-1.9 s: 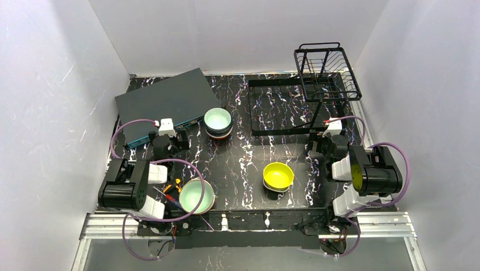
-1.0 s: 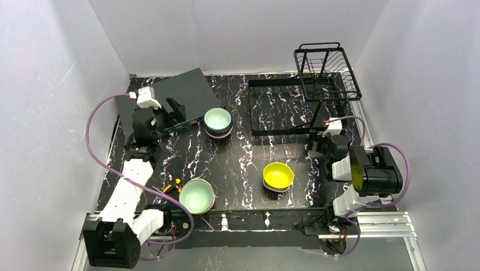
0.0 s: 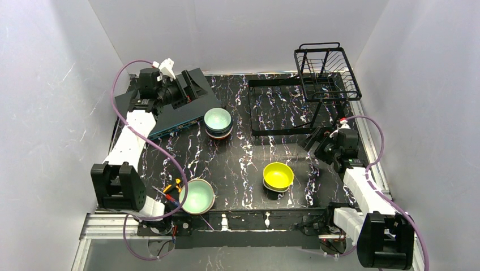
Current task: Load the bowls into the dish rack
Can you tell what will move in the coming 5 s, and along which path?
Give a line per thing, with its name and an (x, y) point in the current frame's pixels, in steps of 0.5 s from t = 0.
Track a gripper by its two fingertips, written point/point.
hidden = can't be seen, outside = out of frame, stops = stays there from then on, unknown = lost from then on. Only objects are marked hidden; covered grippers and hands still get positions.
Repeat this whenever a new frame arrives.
black wire dish rack: (305, 91) (305, 91) (305, 91) (305, 91) (305, 91) (303, 93) (299, 96) (297, 99) stops
robot's left gripper: (193, 100)/(206, 92) (186, 101)/(200, 92) (182, 103)/(197, 96) (182, 107)/(197, 99) (187, 111)/(202, 102) (186, 112)/(201, 104) (188, 115)/(202, 106) (194, 117)/(209, 112) (194, 120)/(209, 119) (192, 120)/(208, 119) (183, 118)/(204, 116)
robot's right gripper: (300, 143)/(315, 152) (283, 155)/(298, 160) (250, 152)/(268, 147) (239, 140)/(258, 131) (241, 133)/(259, 125) (238, 139)/(253, 132) (237, 147)/(247, 142) (238, 147)/(248, 141) (248, 147)/(254, 143) (253, 155)/(262, 149) (237, 147)/(254, 137)

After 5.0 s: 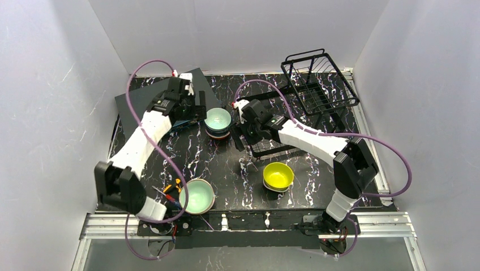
robot's left gripper: (182, 116)/(204, 114) (178, 112)/(200, 110) (185, 113)/(206, 112) (189, 114)/(210, 113) (189, 114)/(210, 113) (190, 114)/(210, 113) (190, 113)/(211, 113) (193, 115)/(212, 113) (201, 124)/(213, 123) (207, 128)/(213, 128) (211, 126)/(211, 126)
robot's right gripper: (237, 147)/(254, 137) (231, 134)/(248, 127) (226, 120)/(239, 116) (225, 120)/(232, 118) (230, 118)/(232, 117) (230, 116)/(232, 115) (231, 116)/(232, 115) (227, 117)/(234, 114) (230, 119)/(240, 115) stops

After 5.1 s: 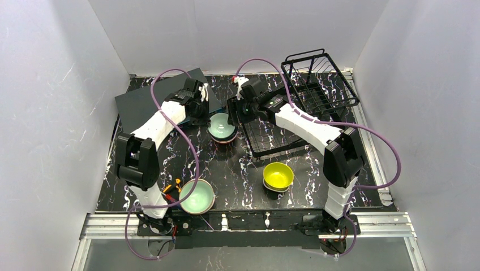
small pale green bowl: (221, 125) (220, 123) (224, 120) (226, 121) (231, 119) (240, 112) (241, 109) (241, 109) (240, 108) (238, 108) (232, 111)
robot's left gripper: (210, 126)/(210, 126) (207, 123)/(207, 123) (215, 120)/(215, 120) (215, 117)/(216, 117) (212, 115)/(228, 115) (223, 112)/(233, 114) (232, 115)/(237, 116) (236, 119)/(239, 119) (237, 120)/(240, 119) (233, 117)/(237, 116) (226, 121)/(233, 120)
robot's right gripper: (228, 122)/(240, 118) (229, 120)/(244, 118) (227, 119)/(236, 119) (233, 119)/(236, 119) (237, 119)/(239, 119) (246, 110)/(248, 109) (245, 105)/(246, 105) (244, 105)/(245, 105) (243, 106)/(248, 105) (241, 109)/(256, 105) (249, 116)/(265, 111)

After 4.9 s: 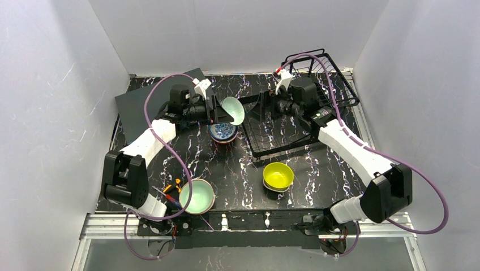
robot's right gripper: (248, 113)/(263, 108) (265, 127)/(285, 123) (277, 142)/(298, 141) (264, 148)/(285, 146) (264, 151)/(285, 151) (262, 152)/(282, 151) (260, 150)/(280, 149) (252, 140)/(272, 136) (245, 145)/(256, 141) (259, 154)/(261, 153) (263, 152)/(278, 147)

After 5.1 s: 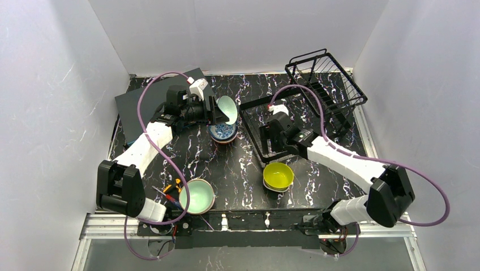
black wire dish rack: (304, 105) (304, 105) (304, 105) (303, 105) (302, 105) (300, 103) (299, 103) (299, 104) (298, 104) (282, 108) (272, 110)
robot's right gripper: (265, 147)/(284, 143) (272, 141)/(293, 147) (275, 148)/(291, 153) (281, 150)/(291, 152) (285, 153)/(295, 154) (288, 149)/(298, 149) (294, 149)/(302, 149) (294, 149)/(313, 152) (293, 148)/(303, 150) (307, 144)/(307, 144) (302, 139)/(302, 139)

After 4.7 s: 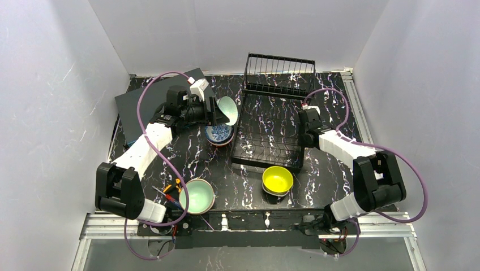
small pale green bowl: (227, 111) (227, 111) (231, 114) (238, 121) (249, 129) (258, 135) (257, 139) (257, 143) (258, 136) (259, 126) (256, 123)
robot's left gripper: (220, 120)/(229, 120) (220, 120)/(229, 120) (223, 122)/(232, 122) (230, 128)/(239, 129) (236, 131)/(244, 134) (249, 140)/(254, 144) (239, 133)/(251, 137) (243, 136)/(252, 141) (245, 139)/(246, 139) (255, 125)/(255, 125) (249, 119)/(250, 120)
robot's right gripper: (304, 143)/(304, 143) (298, 139)/(305, 139) (287, 129)/(308, 129) (275, 133)/(292, 132) (264, 135)/(276, 133) (260, 136)/(261, 136) (265, 138)/(266, 138) (265, 144)/(266, 144) (259, 145)/(267, 144) (265, 132)/(281, 132) (257, 129)/(266, 131)

